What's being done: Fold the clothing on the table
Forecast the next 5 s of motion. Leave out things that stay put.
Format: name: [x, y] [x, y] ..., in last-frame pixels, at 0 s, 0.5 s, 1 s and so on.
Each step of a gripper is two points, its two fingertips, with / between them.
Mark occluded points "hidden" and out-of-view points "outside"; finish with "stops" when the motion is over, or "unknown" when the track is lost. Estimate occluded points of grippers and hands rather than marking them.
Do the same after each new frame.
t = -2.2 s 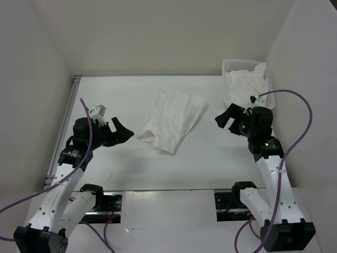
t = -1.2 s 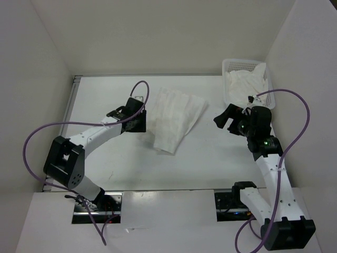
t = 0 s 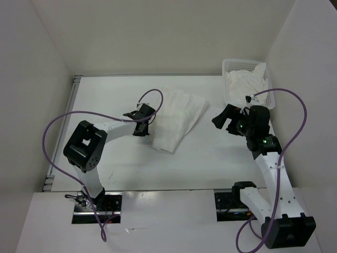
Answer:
white cloth garment: [174, 119] [167, 110] [168, 111] [190, 109] [183, 116] [176, 122] stops
robot's left gripper: [141, 134]/[141, 134] [158, 85]/[158, 85] [173, 74]/[173, 74] [193, 71]/[193, 71] [147, 81]/[152, 81] [124, 103]/[140, 99] [144, 113]/[144, 113] [155, 102]/[155, 102] [154, 137]/[166, 138] [136, 151]/[150, 148] [137, 159]/[151, 154]
robot's right gripper: [213, 119]/[228, 124] [211, 121]/[225, 125] [211, 120]/[226, 125] [212, 120]/[226, 125] [212, 120]/[226, 125] [205, 125]/[219, 129] [206, 132]/[206, 132] [194, 139]/[194, 139] [195, 137]/[202, 139] [205, 141]/[213, 146] [211, 137]/[218, 145]

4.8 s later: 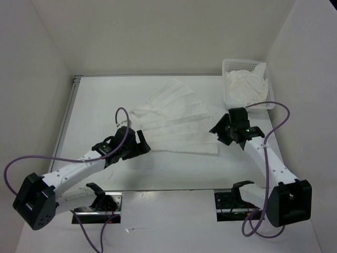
white cloth garment: [176, 122] [176, 122] [177, 122] [177, 121] [177, 122] [178, 123] [178, 135] [180, 134] [176, 131] [174, 131] [172, 131]
robot's left gripper: [135, 153]/[150, 148] [142, 154]/[155, 149] [154, 147]/[154, 147] [154, 147]/[154, 147] [152, 149]/[152, 149] [153, 149]/[153, 149] [152, 158]/[152, 158] [154, 145]/[154, 145] [149, 149]/[149, 149] [144, 148]/[144, 148] [141, 147]/[141, 146]
robot's right gripper: [211, 131]/[218, 138] [210, 140]/[219, 149] [211, 142]/[220, 151] [212, 146]/[220, 156] [218, 145]/[218, 145] [221, 138]/[221, 138] [227, 142]/[227, 142] [212, 111]/[212, 111] [185, 85]/[185, 85] [172, 86]/[172, 86] [173, 90]/[173, 90]

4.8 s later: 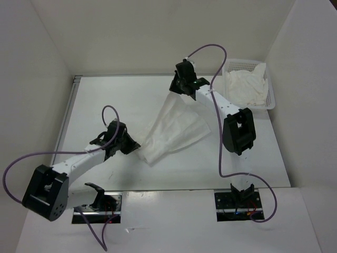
white cloth garment: [172, 131] [171, 131] [171, 131] [168, 130] [165, 130] [160, 130] [158, 130] [159, 129] [165, 134] [172, 142] [171, 141]
robot's left gripper: [139, 146]/[139, 146] [136, 146]/[144, 139] [124, 130]/[133, 124] [148, 142]/[148, 142] [139, 137]/[139, 137] [136, 135]/[136, 135] [136, 123]/[136, 123] [147, 131]/[147, 131] [152, 141]/[152, 141] [164, 151]/[164, 151] [158, 137]/[160, 137]
robot's right gripper: [171, 88]/[171, 88] [169, 88]/[176, 89] [174, 86]/[174, 86] [179, 112]/[179, 112] [180, 119]/[180, 119] [172, 126]/[181, 128] [178, 142]/[179, 143] [176, 134]/[176, 134] [183, 117]/[183, 117] [170, 105]/[171, 106] [187, 121]/[196, 124]

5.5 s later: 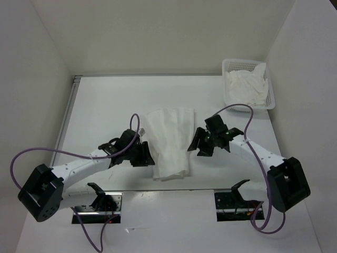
white cloth garment: [171, 141] [171, 141] [170, 142] [170, 144] [170, 144] [170, 144] [170, 144] [170, 144] [167, 144] [164, 144] [161, 142]
robot's left gripper: [148, 164]/[154, 163] [150, 166]/[157, 165] [150, 168]/[159, 167] [160, 151]/[168, 150] [154, 158]/[163, 159] [150, 164]/[160, 165] [158, 167]/[163, 167] [159, 163]/[159, 163] [149, 168]/[149, 168] [147, 167]/[147, 167] [143, 161]/[143, 161]
robot's right gripper: [188, 150]/[197, 154] [179, 163]/[189, 167] [175, 173]/[179, 175] [175, 174]/[179, 175] [172, 166]/[181, 169] [183, 149]/[192, 154] [186, 147]/[195, 152] [188, 147]/[197, 153] [188, 150]/[190, 151] [176, 141]/[176, 141] [171, 137]/[171, 137]

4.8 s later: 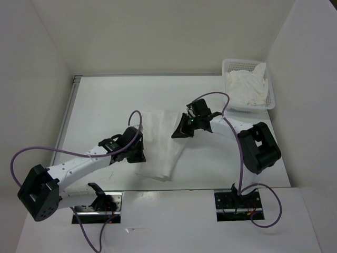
white cloth garment: [162, 142] [160, 140] [159, 137] [158, 137] [159, 137] [162, 135] [166, 133] [163, 138] [160, 142] [160, 143] [162, 147]
robot's left gripper: [145, 160]/[145, 160] [140, 159]/[140, 159] [140, 154]/[144, 153] [134, 144]/[145, 142] [129, 154]/[143, 152] [141, 159]/[143, 158] [148, 154]/[148, 154] [147, 159]/[147, 159] [145, 162]/[145, 162] [146, 163]/[146, 163] [149, 155]/[149, 155]
robot's right gripper: [172, 136]/[172, 136] [169, 134]/[169, 134] [169, 138]/[170, 138] [168, 137]/[170, 138] [172, 128]/[176, 130] [176, 131]/[180, 133] [183, 140]/[190, 143] [174, 138]/[174, 138] [159, 139]/[159, 139] [154, 139]/[154, 139] [155, 144]/[155, 144]

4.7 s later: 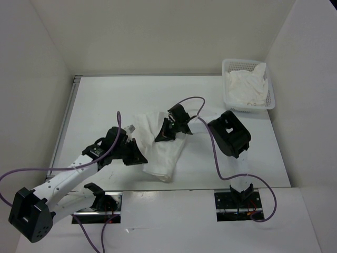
white cloth garment: [161, 143] [163, 150] [162, 152] [161, 152] [163, 151] [164, 152] [165, 154] [166, 154] [168, 153] [172, 151] [176, 149]
robot's left gripper: [147, 161]/[147, 161] [152, 149]/[152, 149] [151, 135]/[151, 135] [143, 140]/[143, 140] [147, 139]/[147, 139] [141, 129]/[147, 126] [132, 106]/[132, 106] [139, 145]/[139, 145] [156, 149]/[156, 149] [163, 142]/[163, 142] [165, 139]/[165, 139]
robot's right gripper: [156, 140]/[156, 140] [153, 153]/[153, 153] [156, 164]/[156, 164] [157, 163]/[157, 163] [159, 161]/[159, 161] [161, 163]/[161, 163] [162, 164]/[162, 164] [161, 163]/[161, 163] [161, 163]/[161, 163] [161, 161]/[161, 161] [178, 133]/[178, 133]

